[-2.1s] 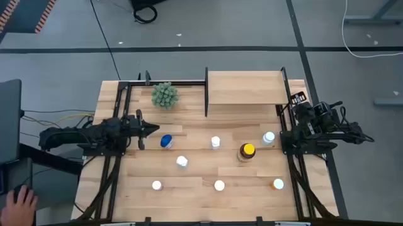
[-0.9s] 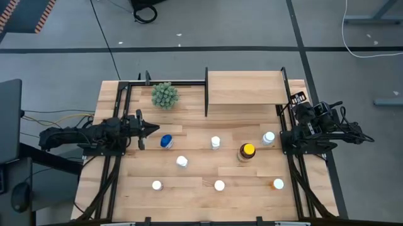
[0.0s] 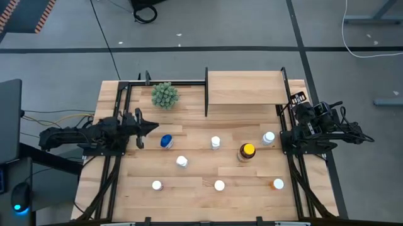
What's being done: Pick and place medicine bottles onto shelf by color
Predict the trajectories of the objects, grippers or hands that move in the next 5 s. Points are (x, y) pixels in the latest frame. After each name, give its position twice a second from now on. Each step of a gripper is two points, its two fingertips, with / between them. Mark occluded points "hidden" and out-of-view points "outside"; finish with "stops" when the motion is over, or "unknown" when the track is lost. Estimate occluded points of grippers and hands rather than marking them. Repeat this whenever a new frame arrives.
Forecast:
robot's left gripper: (159, 124)/(159, 125) (155, 104)/(155, 105) (171, 89)/(171, 90) (170, 82)/(170, 83) (172, 87)/(172, 88) (172, 84)/(173, 91) (172, 83)/(173, 91) (173, 86)/(175, 95) (173, 87)/(175, 96) (173, 90)/(175, 98) (173, 91)/(175, 99)
robot's right gripper: (299, 104)/(298, 104) (298, 103)/(298, 103) (275, 97)/(275, 96) (252, 124)/(252, 123) (241, 138)/(241, 137) (240, 140)/(240, 140) (249, 154)/(250, 149) (248, 157)/(250, 144) (246, 154)/(251, 141) stops

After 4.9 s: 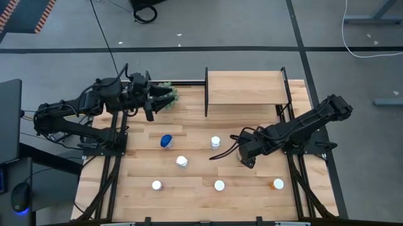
amber bottle with yellow cap: (246, 153) (245, 148) (244, 143) (246, 121) (255, 94) (265, 82) (273, 75) stops
robot's left gripper: (173, 91)/(175, 98) (173, 92)/(175, 99) (173, 92)/(175, 99) (172, 95)/(175, 102) (173, 102)/(175, 109) (173, 105)/(175, 111) (173, 105)/(175, 111) (173, 105)/(175, 111) (173, 105)/(175, 111) (173, 105)/(175, 111) (172, 99)/(174, 106)
robot's right gripper: (244, 155)/(250, 143) (246, 154)/(250, 146) (245, 146)/(250, 138) (247, 117)/(255, 111) (254, 87)/(263, 84) (273, 69)/(283, 68) (271, 68)/(281, 67) (271, 66)/(281, 65) (270, 66)/(282, 65) (270, 66)/(283, 65) (271, 67)/(285, 68)

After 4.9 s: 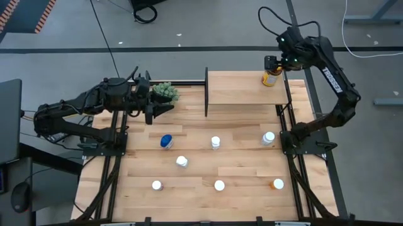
white bottle with pale blue label: (268, 139) (268, 139) (268, 139) (268, 139) (268, 139) (268, 139) (268, 136) (266, 121) (263, 106) (263, 98) (264, 94)
robot's right gripper: (271, 67)/(284, 67) (262, 82)/(275, 80) (255, 119)/(267, 116) (264, 134)/(278, 130) (262, 137)/(276, 133) (262, 139)/(275, 135) (264, 139)/(274, 136) (265, 136)/(273, 132) (261, 108)/(270, 107) (263, 92)/(272, 91) (266, 91)/(274, 87)

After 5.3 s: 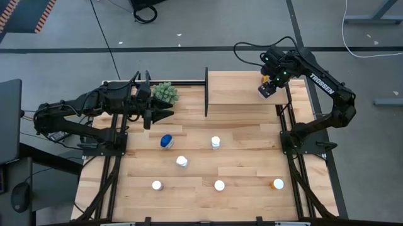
white bottle with pale blue label: (265, 91) (270, 94) (273, 93) stops
robot's left gripper: (173, 106)/(174, 113) (173, 106)/(174, 113) (173, 106)/(174, 112) (173, 106)/(174, 112) (173, 105)/(174, 112) (173, 106)/(174, 112) (173, 106)/(174, 111) (175, 108)/(176, 115) (175, 120)/(178, 127) (171, 118)/(174, 125) (164, 115)/(166, 122)
robot's right gripper: (267, 91)/(274, 86) (272, 96)/(279, 90) (273, 93)/(281, 89) (272, 94)/(281, 89) (273, 88)/(283, 82) (272, 82)/(283, 77) (272, 80)/(284, 76) (249, 96)/(257, 90) (228, 125)/(234, 115) (218, 144)/(222, 130) (212, 147)/(217, 133)

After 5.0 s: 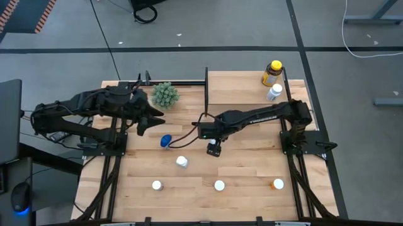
robot's left gripper: (164, 115)/(166, 122) (163, 115)/(164, 121) (164, 113)/(166, 119) (164, 113)/(166, 119) (164, 113)/(166, 119) (164, 113)/(166, 119) (166, 110)/(167, 116) (183, 98)/(184, 104) (192, 103)/(193, 109) stops
robot's right gripper: (212, 147)/(217, 133) (213, 148)/(217, 135) (216, 149)/(220, 137) (214, 148)/(218, 138) (215, 145)/(218, 138) (217, 142)/(221, 136) (235, 121)/(240, 116) (242, 99)/(249, 94) (253, 76)/(260, 72) (247, 80)/(253, 76) (251, 76)/(256, 72)

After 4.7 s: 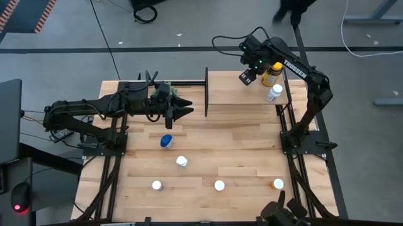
robot's left gripper: (192, 104)/(194, 109) (192, 104)/(194, 109) (192, 103)/(194, 109) (192, 103)/(193, 109) (174, 114)/(177, 120) (157, 128)/(164, 135) (158, 135)/(165, 143) (161, 136)/(168, 145) (164, 138)/(171, 146) stops
robot's right gripper: (249, 78)/(255, 73) (250, 77)/(256, 72) (250, 76)/(256, 71) (248, 61)/(256, 55) (232, 76)/(239, 69) (221, 101)/(228, 93) (220, 115)/(227, 108) (222, 125)/(230, 119) (225, 132)/(233, 125) stops

